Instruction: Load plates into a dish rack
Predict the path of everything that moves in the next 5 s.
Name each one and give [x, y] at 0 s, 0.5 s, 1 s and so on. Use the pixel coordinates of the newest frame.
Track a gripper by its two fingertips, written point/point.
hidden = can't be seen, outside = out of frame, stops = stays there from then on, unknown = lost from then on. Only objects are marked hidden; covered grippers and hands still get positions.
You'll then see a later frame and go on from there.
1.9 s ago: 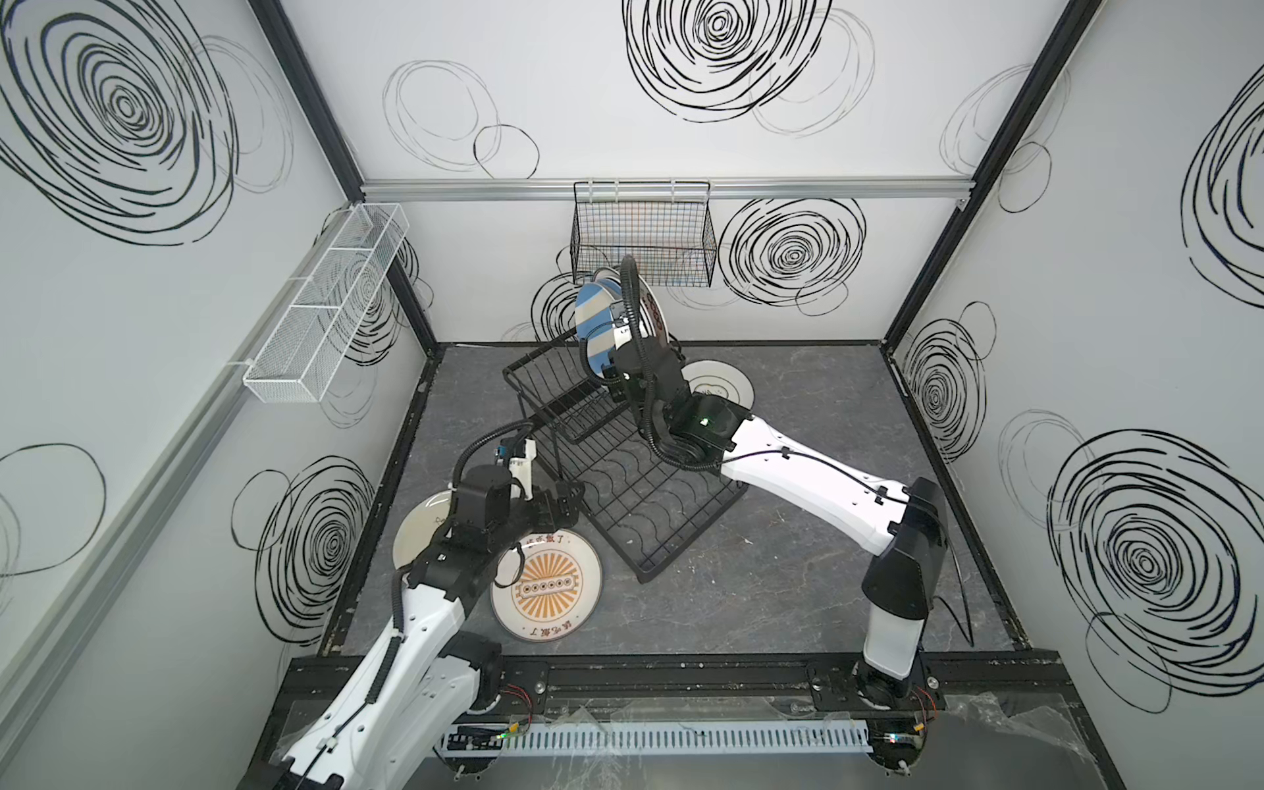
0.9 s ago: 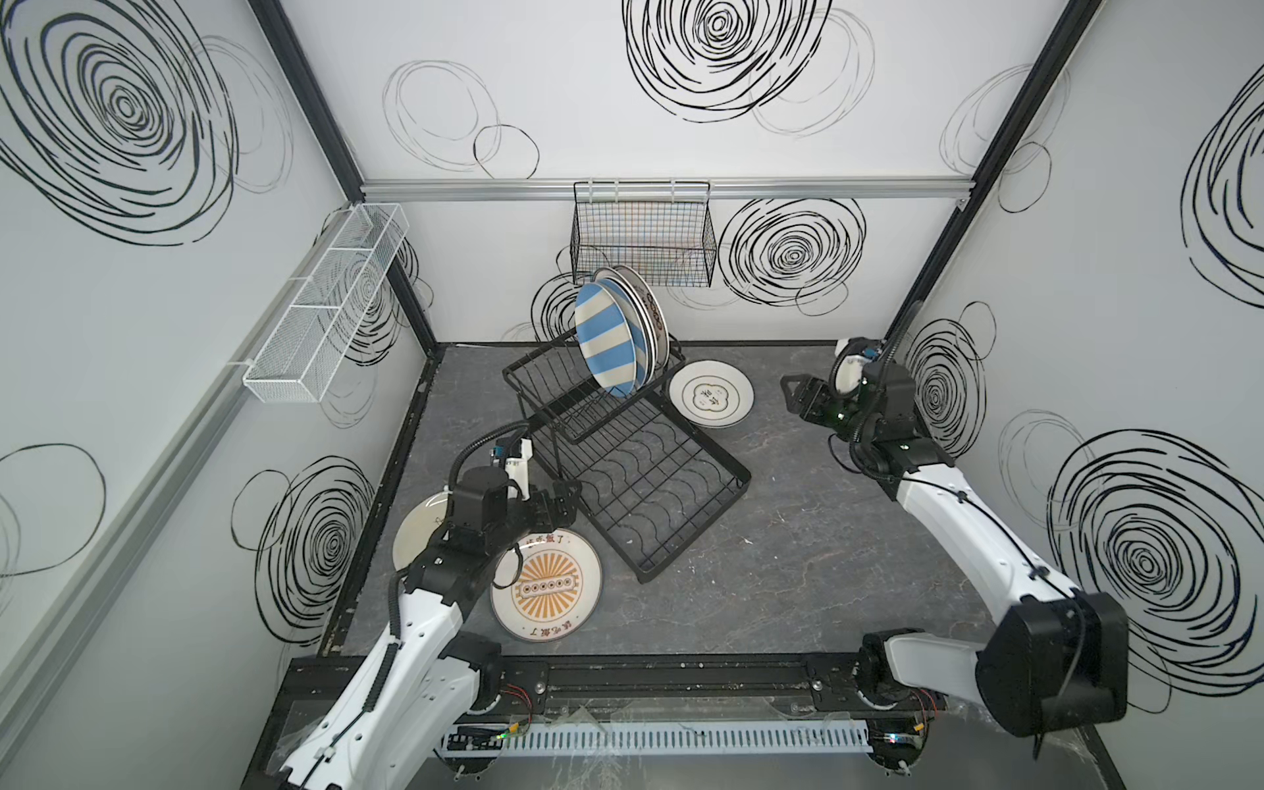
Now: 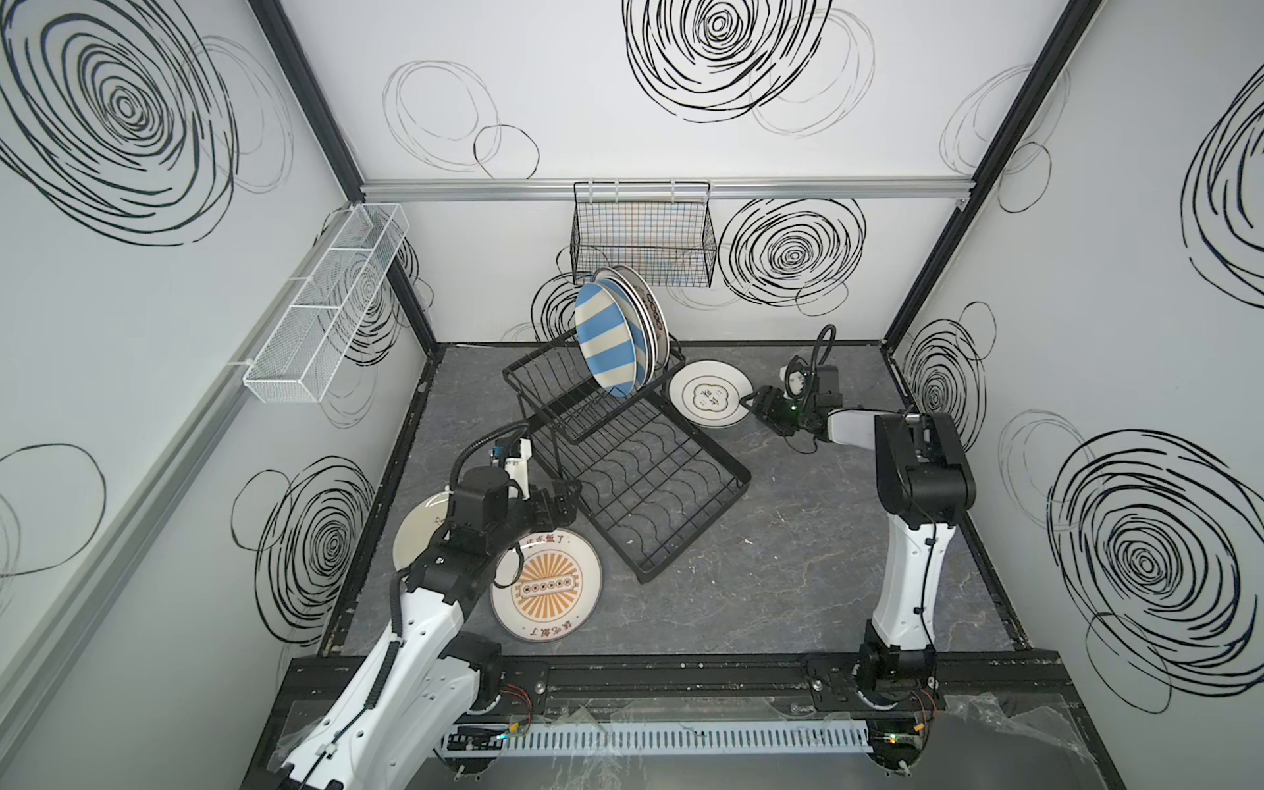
white plate with dark emblem: [711, 393] [711, 393] [709, 393] [710, 395] [726, 395] [740, 377] [736, 359] [679, 347] [614, 347] [599, 338] [601, 335]
robot's right gripper: [740, 401]/[756, 415] [738, 395]/[753, 407] [737, 396]/[746, 403] [739, 395]/[741, 398] [761, 396]/[763, 398] [799, 361]/[802, 363] [790, 358]/[794, 359] [742, 342]/[747, 342] [656, 348]/[661, 347] [636, 338]/[641, 336] [640, 330]/[644, 329]

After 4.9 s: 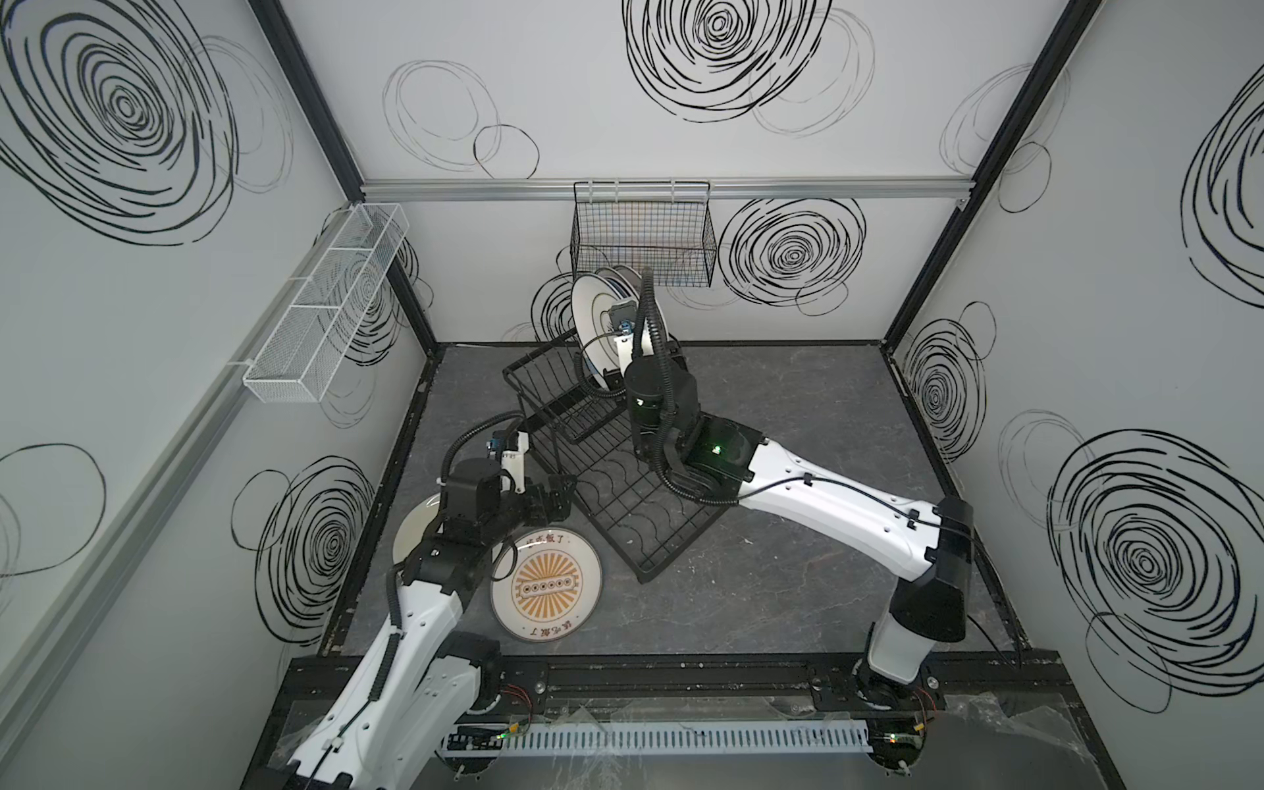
white plate with dark emblem: [602, 334] [598, 338] [589, 338] [581, 342] [577, 347] [579, 349] [582, 351] [583, 352] [583, 352] [583, 352] [617, 352]
black wire dish rack: [626, 452] [626, 452] [626, 452] [626, 452] [626, 452] [626, 452] [626, 452] [626, 452] [626, 452] [626, 452] [657, 452]
blue striped plate: [606, 340] [606, 340] [606, 340] [606, 340] [606, 340] [606, 340] [606, 340] [606, 340] [606, 340] [606, 340] [639, 339]
robot's left gripper: [531, 480]/[575, 479] [531, 480]/[574, 479] [531, 481]/[575, 479] [534, 481]/[578, 481] [535, 481]/[578, 480] [534, 482]/[577, 479] [525, 485]/[568, 479] [552, 503]/[593, 498] [582, 519]/[623, 520] [602, 532]/[644, 539] [629, 537]/[670, 551]
robot's right gripper: [640, 330]/[644, 329] [636, 334]/[640, 333] [624, 338]/[628, 336] [614, 338]/[618, 337] [606, 339]/[619, 335] [589, 333]/[636, 315] [723, 397]/[768, 384] [714, 453]/[752, 442] [710, 462]/[745, 452] [729, 473]/[761, 467] [755, 466]/[788, 466]

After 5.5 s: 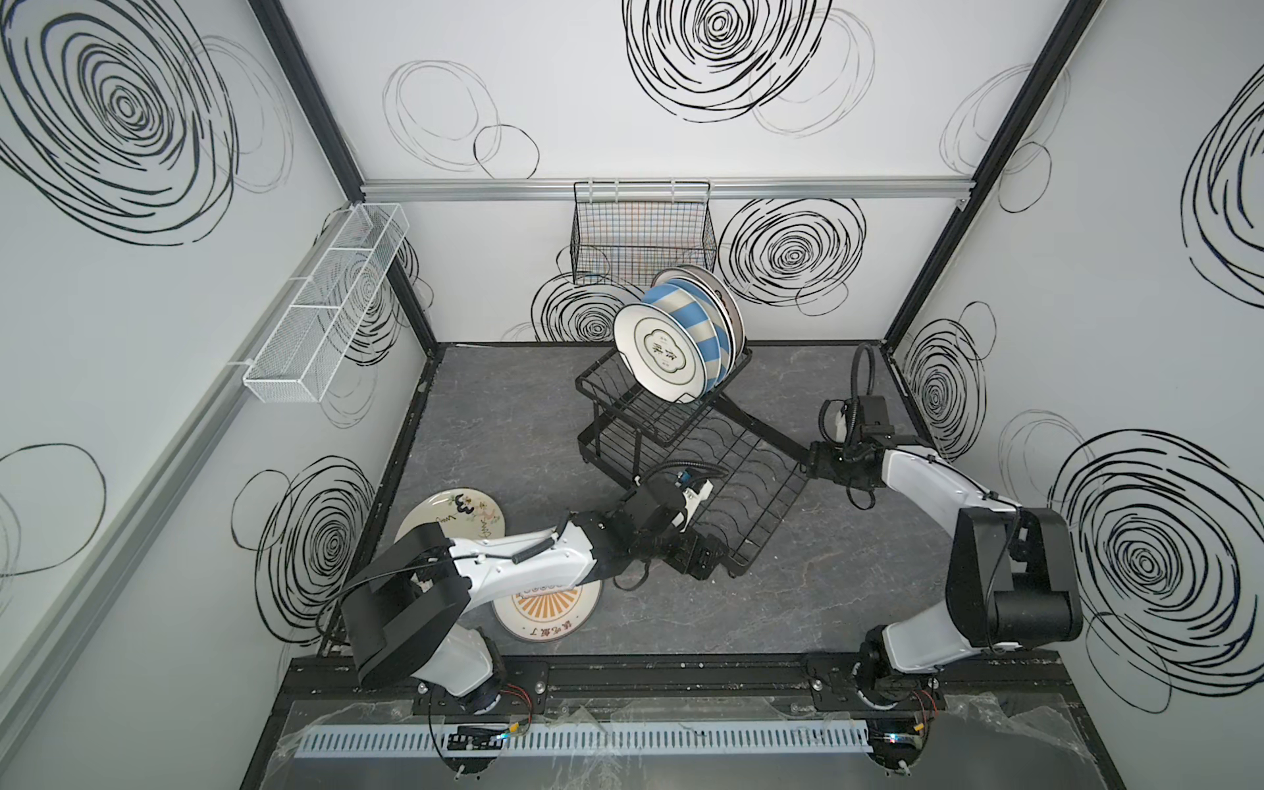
orange sunburst plate: [545, 585] [545, 585] [545, 585] [545, 585] [545, 585] [545, 585] [546, 585] [553, 582] [586, 567] [632, 515] [675, 451]
robot's left gripper: [687, 527]/[727, 552] [577, 484]/[620, 486] [514, 521]/[558, 504] [514, 515]/[557, 496] [522, 515]/[564, 497] [529, 511]/[569, 494] [533, 508]/[573, 492] [534, 503]/[574, 487] [531, 487]/[573, 472] [499, 488]/[542, 467] [485, 512]/[527, 486]
robot's right gripper: [805, 466]/[842, 474] [727, 468]/[755, 464] [629, 591]/[657, 582] [591, 596]/[618, 589] [586, 591]/[610, 587] [587, 577]/[603, 578] [586, 569]/[596, 570] [592, 568]/[595, 568] [626, 551]/[629, 551] [674, 512]/[677, 511] [728, 446]/[732, 444]

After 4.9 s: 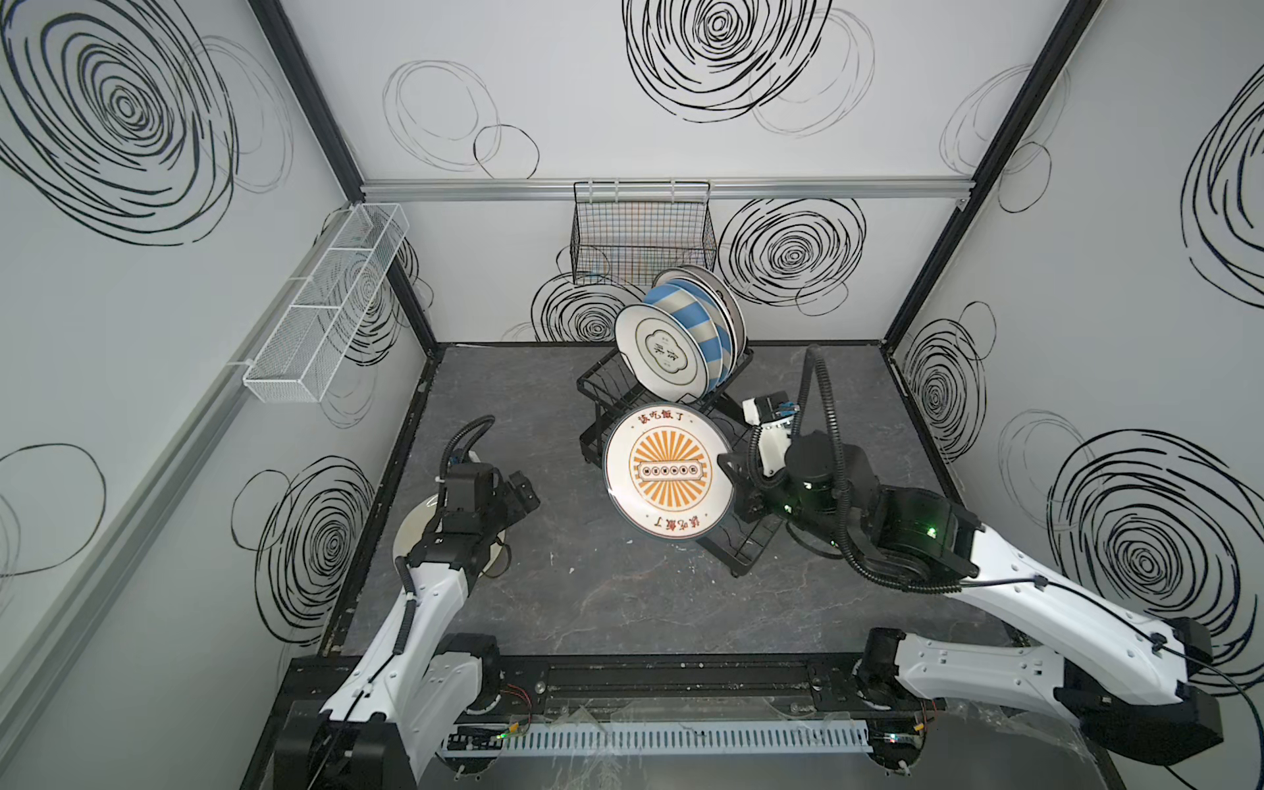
orange sunburst plate: [670, 470] [695, 377] [705, 334] [694, 338] [682, 350] [675, 353] [670, 348] [681, 342] [681, 352] [676, 358] [663, 360]
robot's right gripper: [718, 460]/[722, 459] [749, 374]/[754, 373] [752, 338]/[757, 337] [736, 338]/[741, 337] [725, 350]/[729, 348] [716, 352]/[720, 350] [706, 351]/[711, 350] [721, 344]/[725, 342] [720, 350]/[725, 349] [717, 358]/[721, 356] [702, 359]/[705, 357]

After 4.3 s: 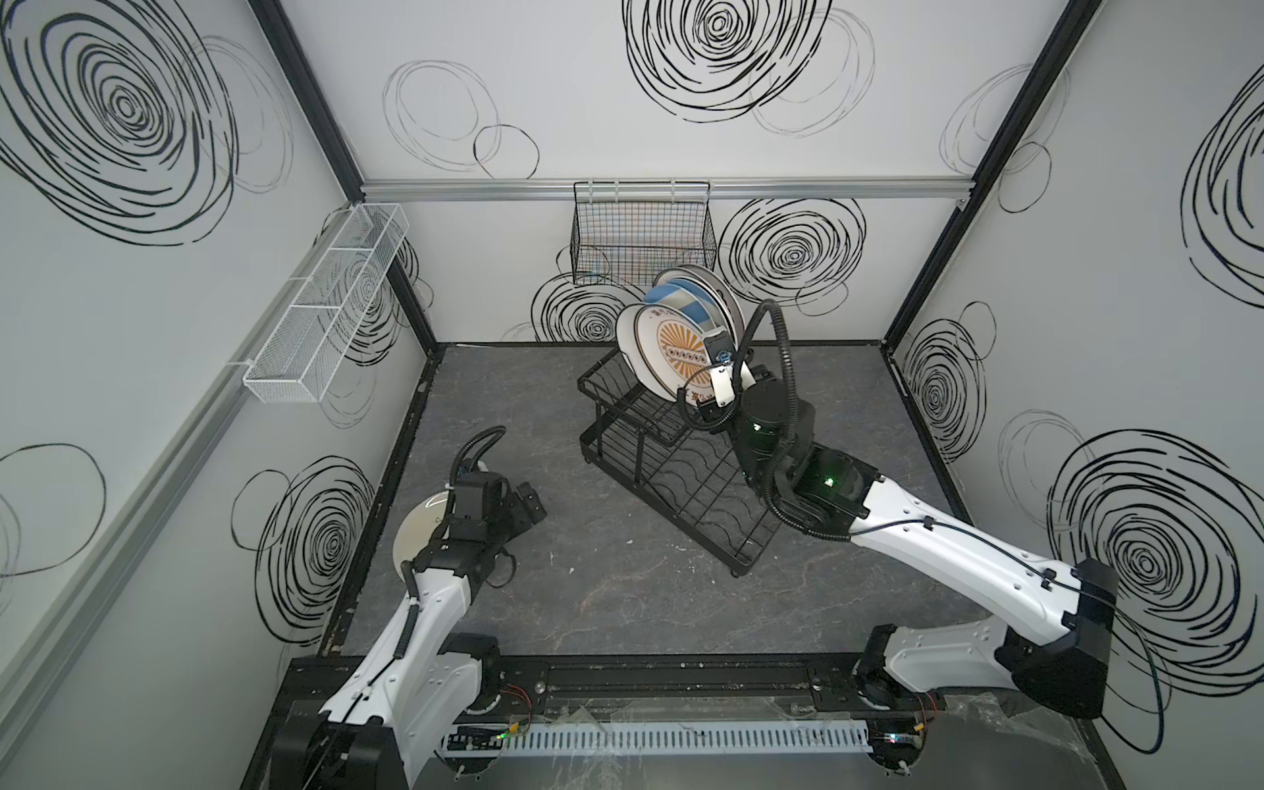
orange sunburst plate: [681, 357] [668, 359] [655, 361] stops
robot's right gripper: [719, 357]/[723, 356] [706, 358]/[710, 356] [696, 360]/[700, 358] [676, 359]/[680, 357] [676, 359]/[689, 352] [677, 357]/[691, 350] [665, 348]/[711, 326] [722, 361]/[770, 334] [733, 394]/[771, 372] [722, 423]/[754, 403] [674, 500]/[696, 472]

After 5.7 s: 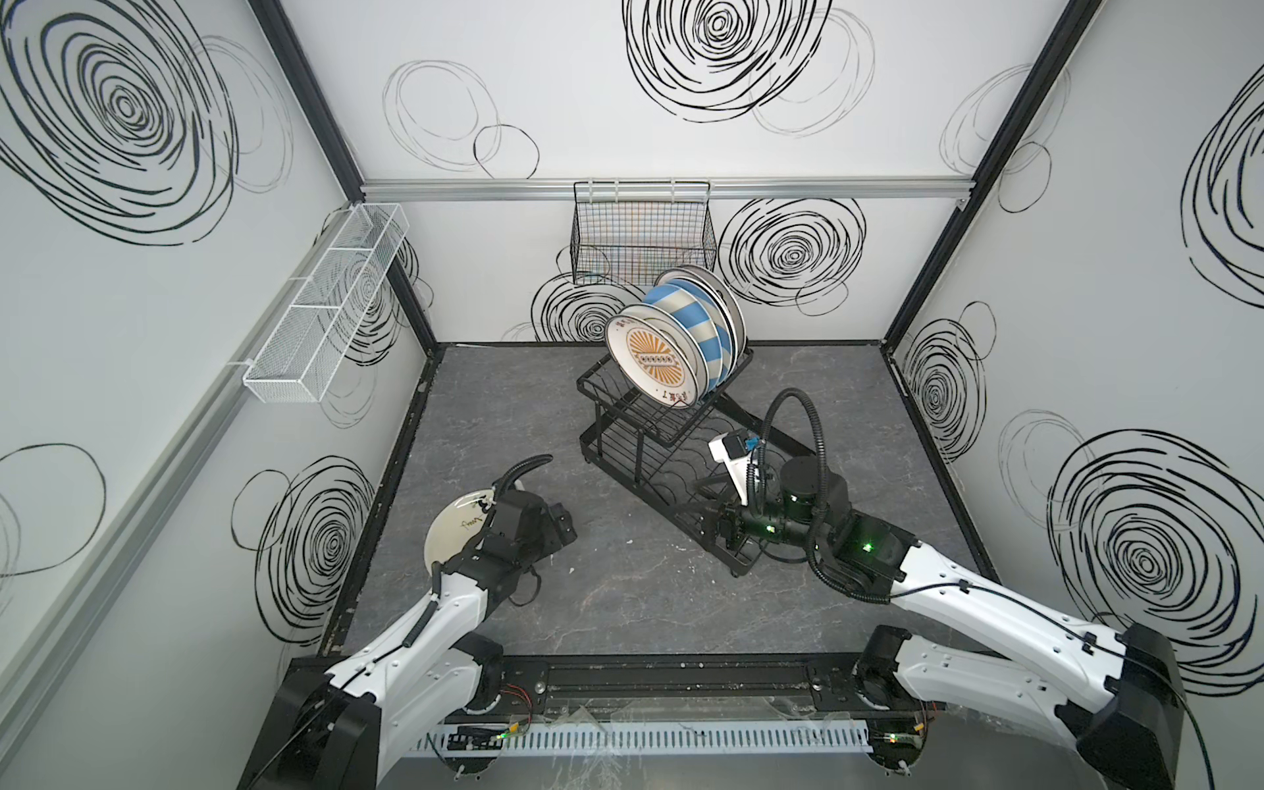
cream floral plate: [478, 541] [496, 541] [496, 541] [496, 541] [494, 541] [494, 543] [514, 537] [554, 510] [586, 453] [648, 354] [664, 357]
robot's left gripper: [528, 538]/[570, 516] [537, 484]/[579, 465] [462, 478]/[500, 452] [466, 480]/[503, 455] [462, 480]/[499, 455] [460, 480]/[497, 455] [459, 480]/[496, 454] [458, 460]/[495, 436] [458, 459]/[496, 435] [488, 477]/[528, 458] [499, 478]/[538, 463]
robot's right gripper: [667, 514]/[690, 489] [611, 576]/[636, 550] [546, 582]/[575, 574] [539, 541]/[566, 540] [525, 533]/[547, 533] [536, 531]/[542, 531] [546, 523]/[549, 523] [592, 502]/[595, 501] [638, 453]/[641, 451] [700, 351]/[704, 349] [722, 348]/[726, 346]

